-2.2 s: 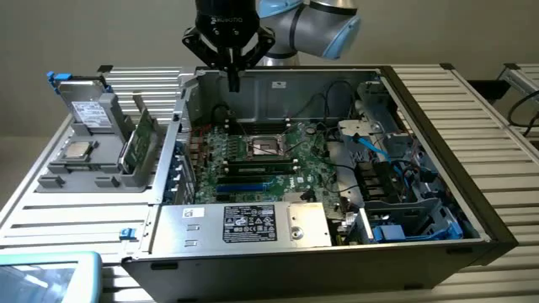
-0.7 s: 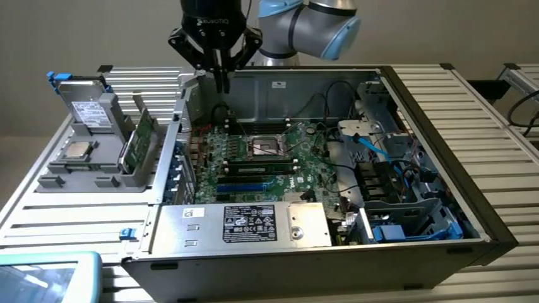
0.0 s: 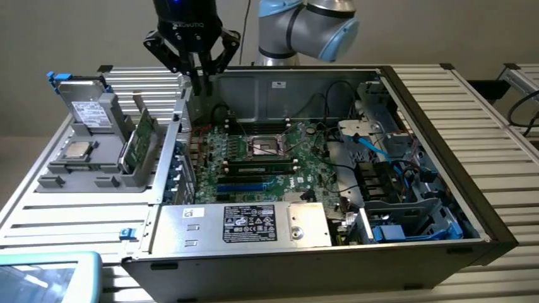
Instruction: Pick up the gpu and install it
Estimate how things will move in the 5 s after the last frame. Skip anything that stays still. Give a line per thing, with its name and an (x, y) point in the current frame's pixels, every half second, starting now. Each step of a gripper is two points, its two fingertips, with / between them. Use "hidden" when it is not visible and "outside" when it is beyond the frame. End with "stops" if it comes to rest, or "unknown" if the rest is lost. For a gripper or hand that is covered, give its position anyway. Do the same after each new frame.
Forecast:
gripper: (209, 91)/(199, 91) (199, 93)/(182, 93) (186, 95)/(167, 95) (173, 97)/(154, 97) (159, 99)/(140, 99) (146, 100)/(127, 100) (134, 101)/(115, 101) (124, 99)/(105, 99) (115, 96)/(97, 96) stops

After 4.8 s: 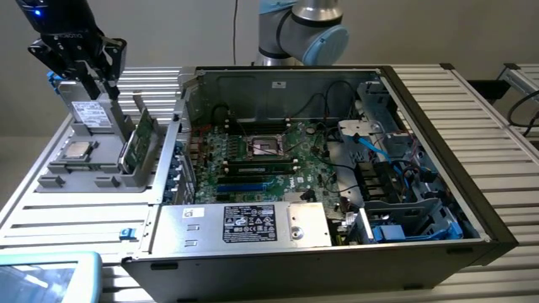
gripper: (115, 96)/(97, 96) (115, 96)/(97, 96) (115, 98)/(97, 98) (117, 102)/(99, 102) (118, 106)/(101, 106) (120, 110)/(103, 110) (122, 114)/(104, 114) (123, 118)/(106, 117) (126, 121)/(110, 121) (132, 124)/(116, 124) (136, 126)/(120, 125)

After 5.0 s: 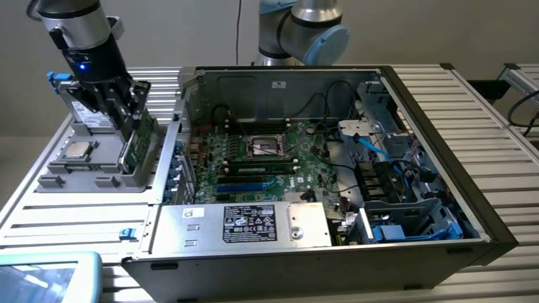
gripper: (136, 126)/(120, 125) (138, 128)/(122, 127) (137, 130)/(121, 130) (137, 133)/(122, 133) (138, 137)/(123, 136) stops

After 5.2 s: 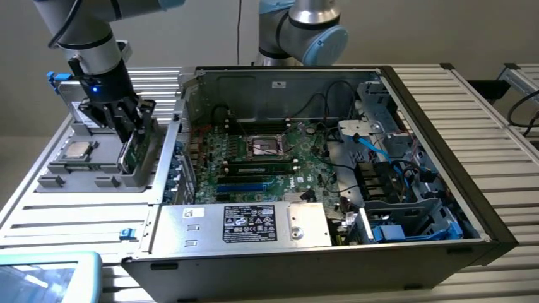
green graphics card: (137, 143) (137, 143) (137, 143) (137, 143) (132, 138) (126, 130) (121, 122) (116, 113) (111, 104) (104, 94) (99, 83)
gripper: (141, 139)/(126, 139) (140, 140)/(127, 139) (138, 140)/(129, 139) (138, 139)/(129, 139) (134, 132)/(125, 132) (129, 124)/(120, 124) (124, 115)/(114, 115) (119, 106)/(109, 105) (114, 96)/(104, 95) (109, 85)/(98, 84) (103, 73)/(92, 73)

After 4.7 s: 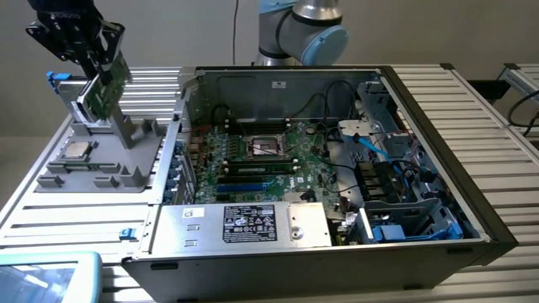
green graphics card: (102, 89) (97, 78) (91, 65) (88, 58) (88, 59) (88, 61) stops
gripper: (106, 80)/(96, 80) (101, 68)/(90, 68) (95, 56)/(83, 55) (92, 50)/(80, 49) (92, 50)/(80, 49) (92, 50)/(80, 51) stops

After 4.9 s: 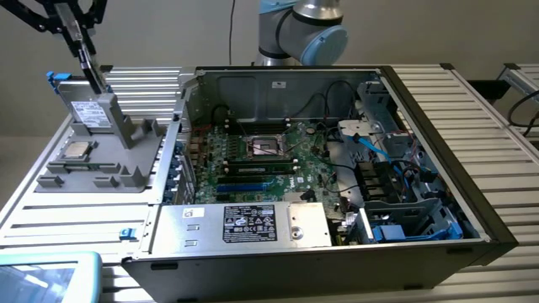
green graphics card: (90, 63) (90, 63) (89, 62) (88, 62) (86, 61) (84, 61) (83, 61) (81, 60) (80, 60) stops

